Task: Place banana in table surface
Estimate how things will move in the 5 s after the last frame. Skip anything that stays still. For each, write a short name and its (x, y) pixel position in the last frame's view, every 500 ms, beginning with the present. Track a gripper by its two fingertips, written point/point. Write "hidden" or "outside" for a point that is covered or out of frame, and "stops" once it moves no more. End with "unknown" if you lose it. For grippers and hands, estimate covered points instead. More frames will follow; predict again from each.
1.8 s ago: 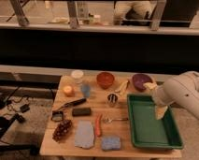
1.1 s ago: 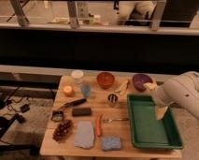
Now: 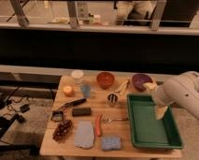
robot's right gripper: (157, 114)/(144, 86) (154, 111)/(142, 83) (148, 105)/(138, 79) (139, 101)/(131, 76) (135, 97)/(127, 74) (132, 93)/(125, 70) (129, 91)/(123, 69) (129, 91)/(123, 69) (128, 92)/(122, 70) (126, 89)/(120, 68) (126, 88)/(120, 67)

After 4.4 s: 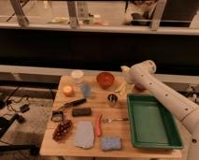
yellow banana: (123, 87) (123, 87) (123, 87) (123, 87) (123, 87) (123, 87) (123, 87) (123, 86) (122, 85) (122, 84) (123, 82)
robot's right gripper: (126, 90)/(121, 68) (126, 88)/(121, 67) (125, 89)/(120, 68) (125, 89)/(120, 69) (125, 90)/(119, 71) (125, 90)/(120, 71) (124, 89)/(120, 75) (123, 89)/(119, 78) (122, 87)/(119, 80) (121, 84)/(121, 83) (123, 81)/(123, 80)

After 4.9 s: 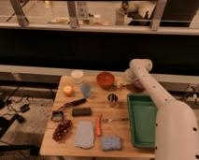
yellow banana: (123, 82) (123, 79) (123, 77) (123, 75) (122, 76) (122, 79) (121, 82) (121, 84) (121, 86) stops
robot's right gripper: (123, 82)/(122, 81) (125, 78)/(124, 77) (125, 74)/(125, 73) (125, 73)/(125, 72) (126, 74)/(125, 73) (124, 78)/(124, 77) (124, 82)/(123, 81) (123, 85)/(123, 84) stops

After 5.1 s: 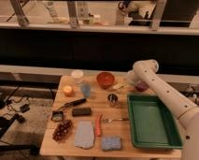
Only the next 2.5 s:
yellow banana: (121, 86) (121, 86) (121, 86) (121, 86) (121, 90) (122, 92)
robot's right gripper: (123, 84)/(122, 83) (123, 84)/(122, 83) (123, 85)/(122, 83) (125, 90)/(121, 78) (127, 92)/(120, 75) (127, 92)/(120, 75)

